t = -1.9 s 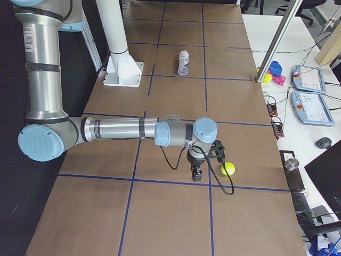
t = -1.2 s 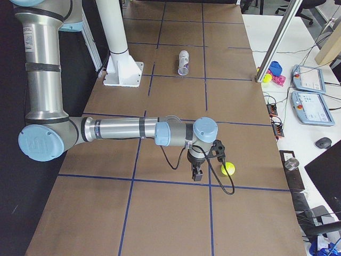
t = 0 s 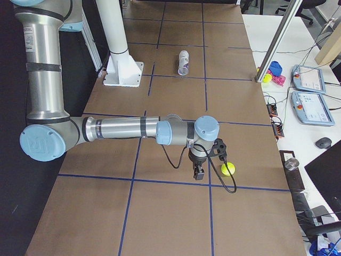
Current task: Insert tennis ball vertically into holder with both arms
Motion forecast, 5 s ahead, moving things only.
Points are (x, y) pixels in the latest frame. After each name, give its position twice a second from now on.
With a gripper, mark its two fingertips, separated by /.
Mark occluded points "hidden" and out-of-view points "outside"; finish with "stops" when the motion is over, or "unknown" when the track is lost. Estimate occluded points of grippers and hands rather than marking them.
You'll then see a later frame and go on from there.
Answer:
robot's left gripper: outside/(208, 3) (220, 15)/(211, 20) (212, 37)/(202, 41) (201, 50)/(190, 54) (194, 55)/(183, 57) (190, 60)/(179, 62) (189, 62)/(177, 63) (188, 64)/(177, 66) (188, 67)/(177, 68) stops

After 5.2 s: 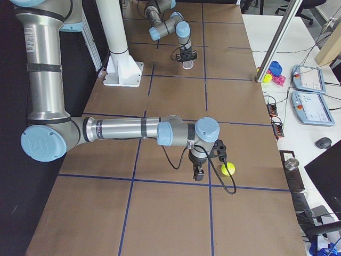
clear tennis ball can: (186, 59) (195, 51) (198, 50) (196, 53) (193, 56) (191, 61) (189, 64) stops
robot's left gripper: (191, 63)/(182, 65) (201, 52)/(191, 54) (205, 49)/(195, 51) (202, 46)/(193, 48) (198, 54)/(189, 56) (195, 59)/(186, 61) stops
robot's right gripper: (192, 159)/(196, 177) (192, 159)/(196, 177) (192, 158)/(196, 176) (192, 158)/(196, 176) (192, 158)/(196, 176) (192, 158)/(196, 176) (193, 157)/(198, 175) (200, 143)/(206, 160) (204, 125)/(209, 139) (202, 120)/(207, 132) (197, 122)/(202, 134)

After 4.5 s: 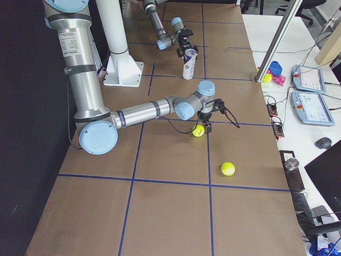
yellow tennis ball: (198, 131) (199, 129) (199, 128) (200, 118) (199, 92) (198, 66) (194, 48) (194, 45) (193, 46) (190, 59) (186, 73)
robot's right gripper: (201, 120)/(206, 132) (197, 123)/(202, 134) (197, 127)/(201, 135) (201, 119)/(205, 127) (204, 93)/(207, 101) (199, 66)/(200, 73) (194, 47)/(194, 54) (196, 40)/(195, 46) (195, 43)/(193, 49) (194, 42)/(193, 50) (193, 44)/(192, 53)

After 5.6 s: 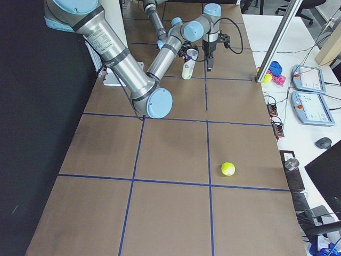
yellow tennis ball: (228, 169) (228, 169) (228, 169) (228, 169) (228, 169) (228, 169) (231, 163) (235, 153) (227, 122) (217, 90) (200, 63)
robot's right gripper: (207, 64)/(210, 73) (220, 95)/(227, 106) (226, 131)/(235, 143) (223, 150)/(233, 163) (222, 160)/(232, 173) (220, 164)/(230, 176) (224, 167)/(231, 175) (230, 153)/(236, 161) (230, 120)/(234, 129) (208, 76)/(210, 84) (191, 51)/(191, 58)

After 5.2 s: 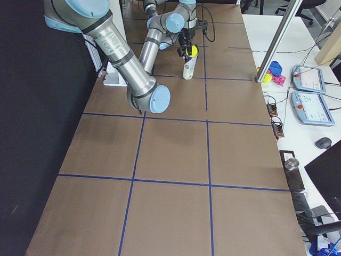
yellow tennis ball: (192, 51) (191, 56) (190, 61) (189, 66) stops
robot's left gripper: (196, 59)/(186, 61) (196, 59)/(186, 61) (196, 59)/(186, 61) (196, 59)/(186, 61) (197, 55)/(186, 57) (197, 49)/(185, 51) (209, 41)/(198, 45) (223, 35)/(213, 40) (230, 25)/(222, 31) (230, 17)/(225, 23) (225, 8)/(220, 15)
robot's right gripper: (190, 45)/(190, 52) (190, 42)/(190, 48) (190, 40)/(190, 49) (191, 40)/(191, 49) (199, 50)/(200, 59) (207, 69)/(212, 78) (215, 93)/(223, 103) (220, 120)/(229, 134) (209, 146)/(217, 163) (200, 156)/(204, 174) (196, 159)/(199, 177)

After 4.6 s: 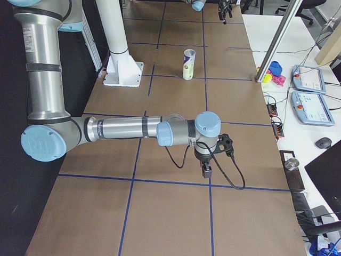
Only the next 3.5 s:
robot's left gripper: (230, 16)/(225, 22) (224, 7)/(219, 13) outside/(209, 0) outside outside stops
robot's right gripper: (199, 157)/(204, 175) (196, 159)/(199, 177) (194, 160)/(197, 178) (191, 161)/(194, 179) (184, 166)/(187, 184) stops

